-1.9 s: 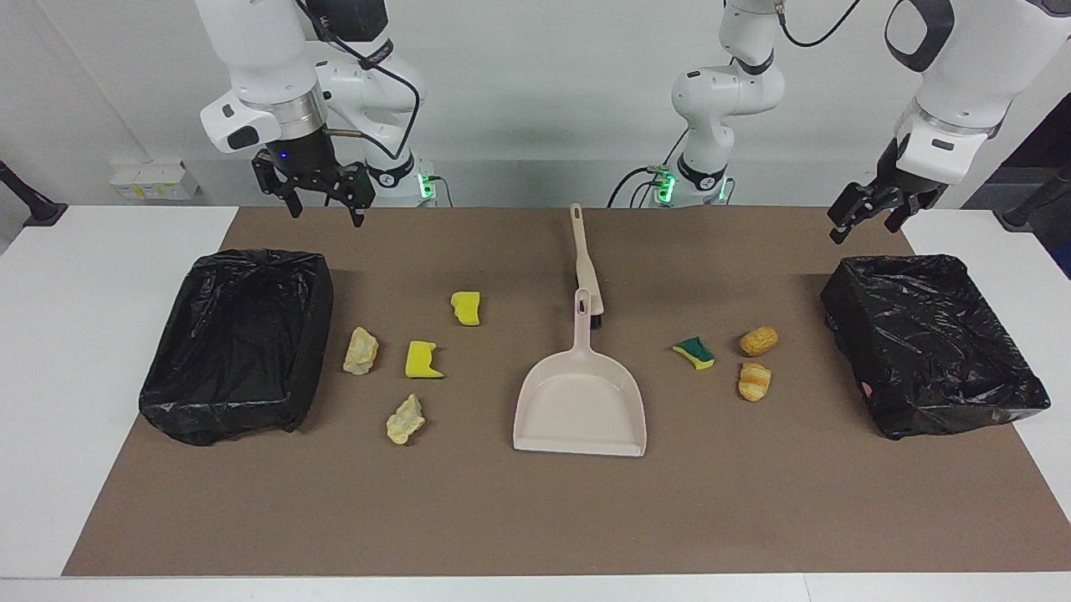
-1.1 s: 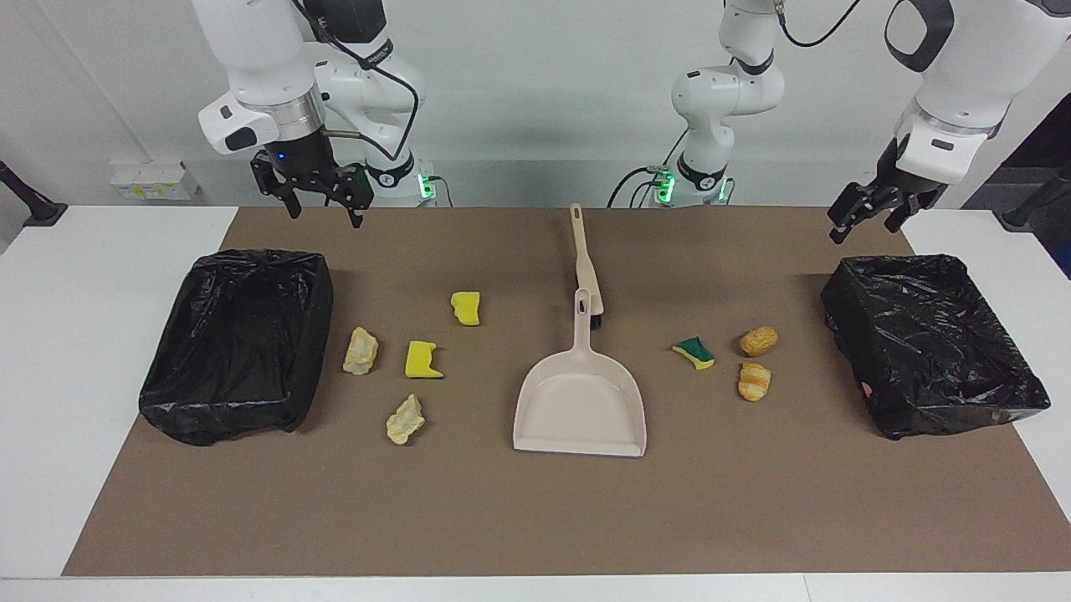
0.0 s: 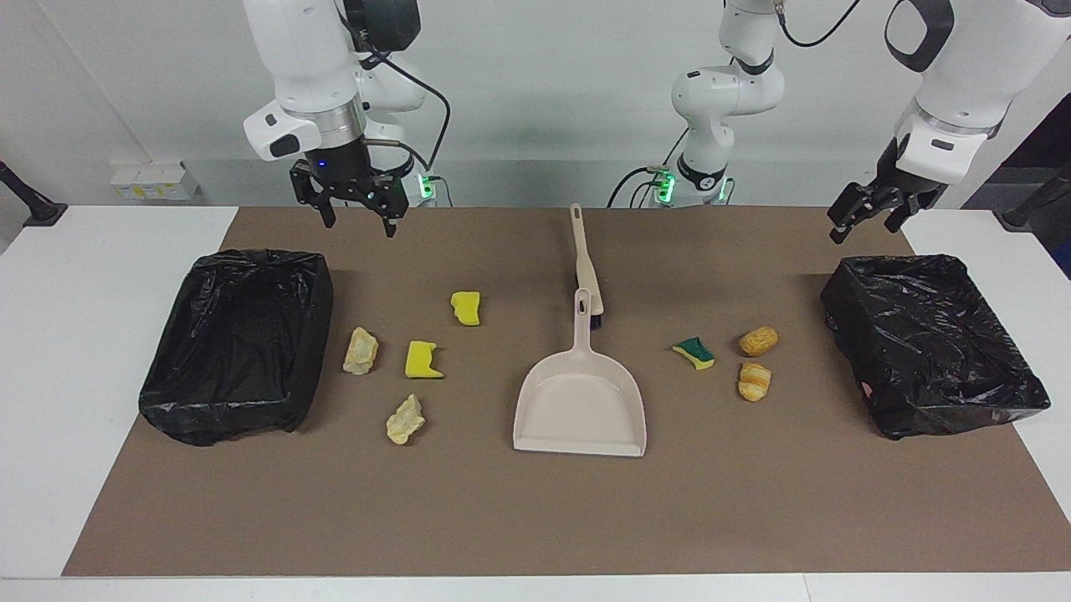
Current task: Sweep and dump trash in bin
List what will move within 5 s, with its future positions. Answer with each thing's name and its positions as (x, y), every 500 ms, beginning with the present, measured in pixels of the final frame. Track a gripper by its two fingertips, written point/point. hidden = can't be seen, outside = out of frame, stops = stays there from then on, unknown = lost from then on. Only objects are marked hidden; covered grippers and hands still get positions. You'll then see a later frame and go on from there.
beige dustpan: (579, 398) (579, 398) (579, 398) (579, 398) (579, 398) (574, 401) (564, 413) (579, 414) (581, 405) (568, 391) (556, 378)
robot's left gripper: (839, 239)/(889, 228) (839, 239)/(889, 228) (839, 239)/(889, 228) (839, 239)/(889, 228) (839, 239)/(889, 228) (839, 239)/(889, 228) (839, 239)/(889, 228) (839, 239)/(889, 228) (839, 239)/(889, 228) (838, 239)/(889, 228) (718, 221)/(768, 219)
robot's right gripper: (334, 224)/(389, 233) (433, 252)/(487, 257) (515, 276)/(566, 280) (555, 310)/(601, 317) (559, 322)/(596, 327) (569, 329)/(585, 332) (551, 343)/(568, 342) (523, 354)/(537, 345) (503, 366)/(512, 353) (491, 376)/(495, 361) (484, 377)/(483, 362)

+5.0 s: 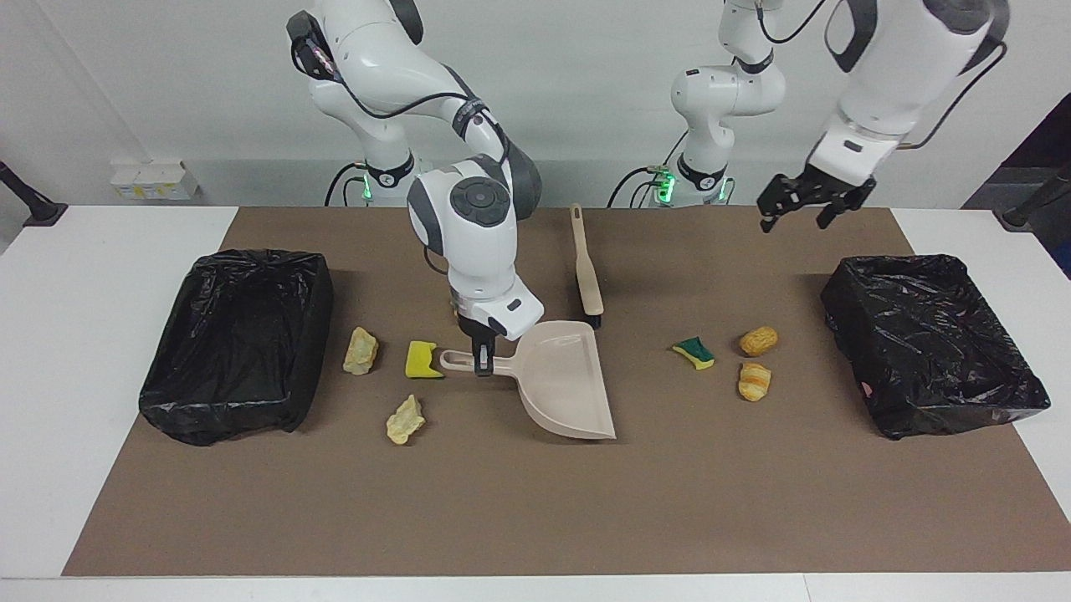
beige dustpan: (556, 378) (555, 385) (547, 388) (547, 388) (559, 381) (560, 381) (568, 383) (599, 374) (602, 376) (604, 379) (609, 384)
beige hand brush: (586, 273) (586, 273) (586, 273) (586, 273) (584, 274) (675, 276) (777, 289) (821, 299) (793, 315) (747, 327) (685, 334)
green and yellow sponge piece: (693, 353) (693, 353) (693, 353) (693, 353) (693, 353) (693, 353) (693, 353) (693, 353) (692, 353) (688, 354) (639, 361)
brown oval bread roll: (758, 341) (758, 341) (758, 341) (758, 341) (758, 341) (758, 341) (758, 341) (758, 341) (749, 344) (722, 351) (666, 363)
striped croissant piece: (753, 381) (753, 381) (753, 381) (753, 381) (753, 381) (753, 381) (753, 381) (753, 381) (749, 383) (739, 386) (700, 406)
robot's left gripper: (704, 219)/(754, 217) (588, 219)/(631, 218) (563, 243)/(603, 243) (559, 237)/(588, 239) (575, 240)/(586, 240) (648, 232)/(661, 231) (751, 243)/(763, 242) (790, 259)/(801, 256) (766, 280)/(777, 279) (721, 288)/(732, 286) (660, 295)/(670, 294)
robot's right gripper: (485, 379)/(484, 364) (480, 390)/(478, 375) (475, 393)/(473, 378) (479, 392)/(477, 376) (489, 388)/(486, 372) (491, 387)/(488, 372) (496, 385)/(494, 369) (532, 366)/(531, 351) (534, 366)/(534, 351) stops

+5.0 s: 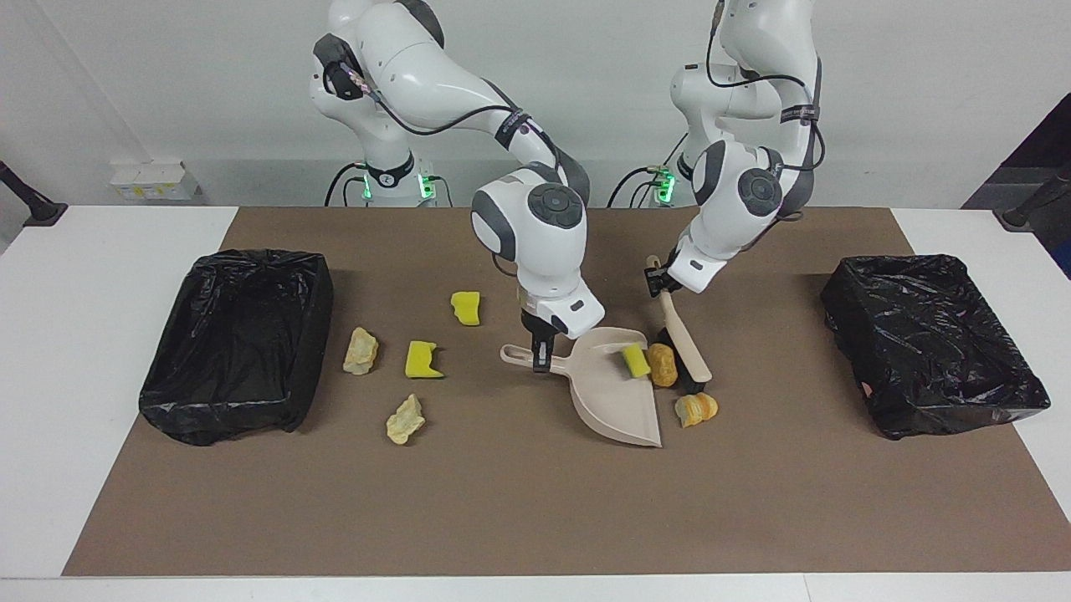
beige dustpan: (609, 385) (609, 385) (609, 385) (609, 385) (610, 385) (613, 389) (616, 396) (596, 397) (548, 393) (459, 376) (318, 340)
beige hand brush: (679, 334) (661, 334) (678, 341) (711, 358) (664, 350) (645, 342) (674, 303) (664, 278) (627, 269) (616, 271) (616, 274)
green and yellow sponge piece: (634, 361) (606, 384) (606, 384) (607, 383) (603, 383) (594, 388) (593, 396) (573, 397) (523, 394) (434, 378) (291, 341)
brown oval bread roll: (661, 365) (636, 365) (636, 365) (637, 365) (629, 363) (615, 360) (619, 365) (601, 366) (554, 360) (471, 343) (343, 310)
striped croissant piece: (696, 408) (693, 411) (692, 411) (691, 411) (643, 403) (618, 397) (620, 403) (600, 403) (553, 399) (466, 384) (329, 348)
robot's left gripper: (654, 295)/(665, 294) (636, 292)/(648, 291) (707, 297)/(719, 297) (686, 315)/(698, 316) (643, 304)/(655, 306) (637, 292)/(650, 294) (660, 241)/(673, 241) (626, 216)/(638, 216) (599, 230)/(610, 230) (600, 236)/(611, 236) (600, 245)/(617, 244)
robot's right gripper: (540, 370)/(541, 356) (539, 371)/(540, 357) (541, 370)/(542, 355) (540, 371)/(542, 356) (541, 371)/(542, 356) (542, 376)/(544, 361) (545, 380)/(547, 366) (523, 387)/(526, 372) (420, 367)/(424, 351) (295, 340)/(302, 324) (141, 307)/(150, 291)

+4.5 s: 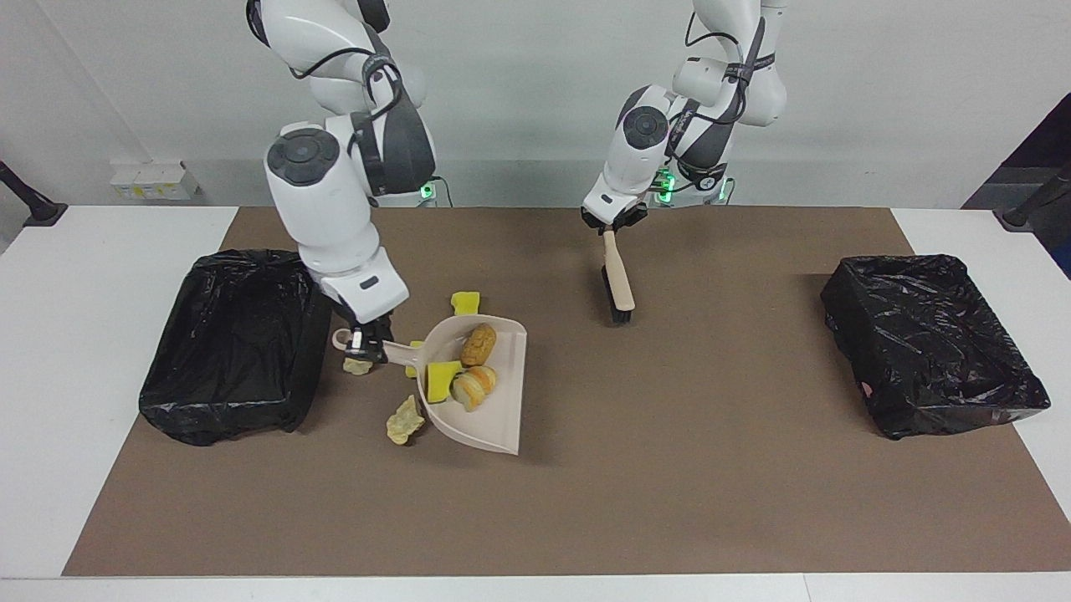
beige dustpan: (467, 378) (326, 342) (185, 307) (164, 323) (161, 330) (180, 321) (173, 302) (182, 298) (221, 312) (277, 339) (399, 420)
green and yellow sponge piece: (442, 380) (299, 343) (156, 307) (164, 323) (174, 334) (209, 332) (225, 344) (221, 353) hidden hidden (221, 353)
brown oval bread roll: (479, 344) (350, 312) (222, 280) (206, 299) (229, 314) (257, 316) (254, 318) (254, 318) (254, 318) hidden (254, 318)
striped croissant piece: (474, 386) (337, 350) (200, 313) (203, 334) (215, 346) (248, 359) (253, 363) (253, 363) (253, 363) hidden (253, 363)
robot's left gripper: (600, 236)/(611, 235) (600, 244)/(615, 243) (624, 266)/(662, 262) (732, 270)/(771, 271) (790, 242)/(836, 245) (832, 187)/(887, 189) (842, 175)/(899, 177) stops
robot's right gripper: (303, 342)/(309, 325) (149, 310)/(158, 294) (75, 279)/(85, 264) (63, 288)/(72, 273) (84, 294)/(92, 277) (126, 270)/(134, 253) (131, 247)/(139, 230) (132, 237)/(142, 220) (186, 249)/(201, 236) (300, 302)/(318, 294) (421, 362)/(440, 358)

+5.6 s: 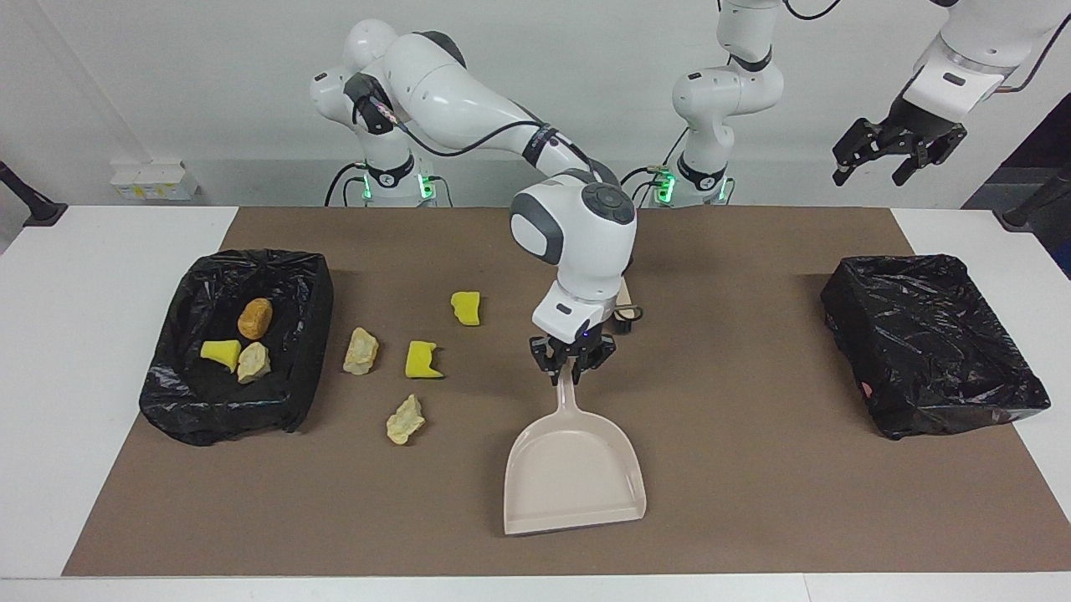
beige dustpan: (574, 467) (601, 454) (635, 433) stops
robot's left gripper: (841, 181)/(896, 180) (841, 181)/(896, 180) (841, 181)/(896, 180) (841, 181)/(896, 180) (841, 181)/(896, 180) (841, 181)/(896, 180) (841, 181)/(896, 180) (841, 181)/(896, 180) (831, 181)/(887, 181) (813, 183)/(871, 185) (794, 220)/(850, 221)
robot's right gripper: (559, 381)/(576, 380) (609, 358)/(626, 356) (611, 354)/(629, 353) (604, 342)/(635, 339) (576, 261)/(624, 259) (562, 235)/(605, 231) (573, 234)/(610, 228) (581, 239)/(615, 233) (589, 237)/(620, 230) (599, 238)/(610, 235) (581, 226)/(593, 225)

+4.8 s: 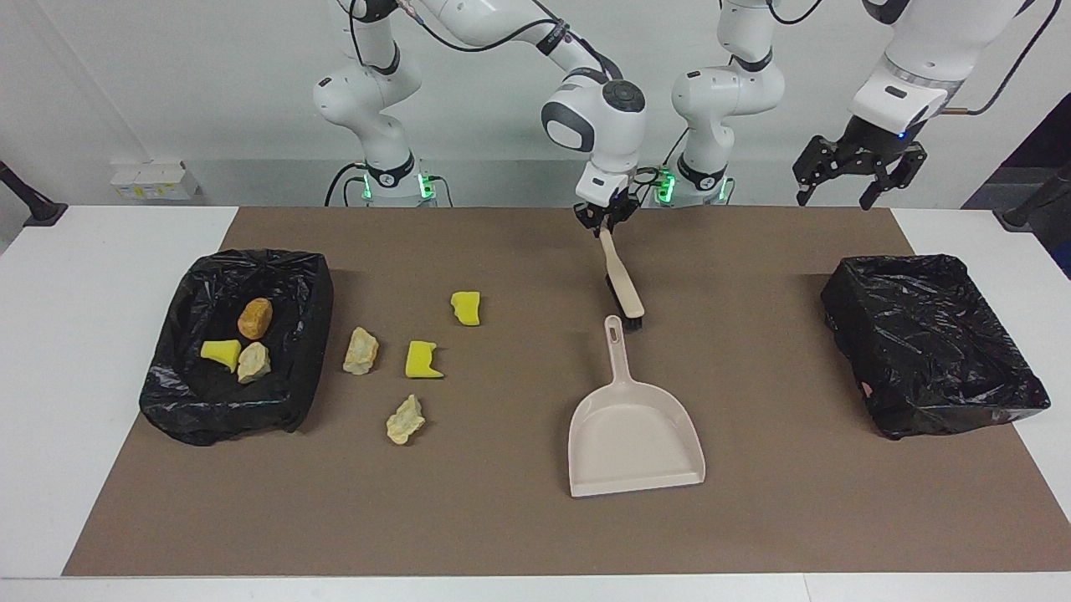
beige dustpan: (634, 433) (634, 433) (634, 433) (634, 433) (634, 433) (634, 433) (626, 422) (616, 409) (614, 367) (627, 322) (611, 291)
beige hand brush: (619, 276) (574, 266) (452, 281) (390, 300) (359, 317) (365, 330) (388, 340) (412, 349) (417, 353) (422, 354) (455, 348)
pale bread chunk: (360, 351) (360, 351) (360, 351) (360, 351) (360, 351) (365, 355) (389, 368) (416, 382) (423, 386) stops
yellow sponge piece: (422, 360) (422, 360) (422, 360) (422, 360) (422, 360) (422, 360) (432, 361) (444, 363) (447, 363) (450, 365) (477, 366)
robot's left gripper: (805, 199)/(863, 202) (757, 257)/(811, 253) (673, 314)/(722, 310) (607, 338)/(653, 336) (597, 336)/(643, 339) (595, 344)/(640, 347) (614, 349)/(631, 351) (625, 332)/(641, 336) (662, 290)/(676, 298) (682, 250)/(693, 261) (673, 240)/(681, 252)
robot's right gripper: (597, 236)/(608, 233) (545, 215)/(557, 215) (466, 221)/(479, 225) (397, 244)/(410, 249) (369, 260)/(382, 264) (376, 279)/(389, 282) (410, 289)/(423, 291) (420, 297)/(433, 300) (422, 300)/(435, 302) (439, 300)/(452, 302) (444, 290)/(458, 291)

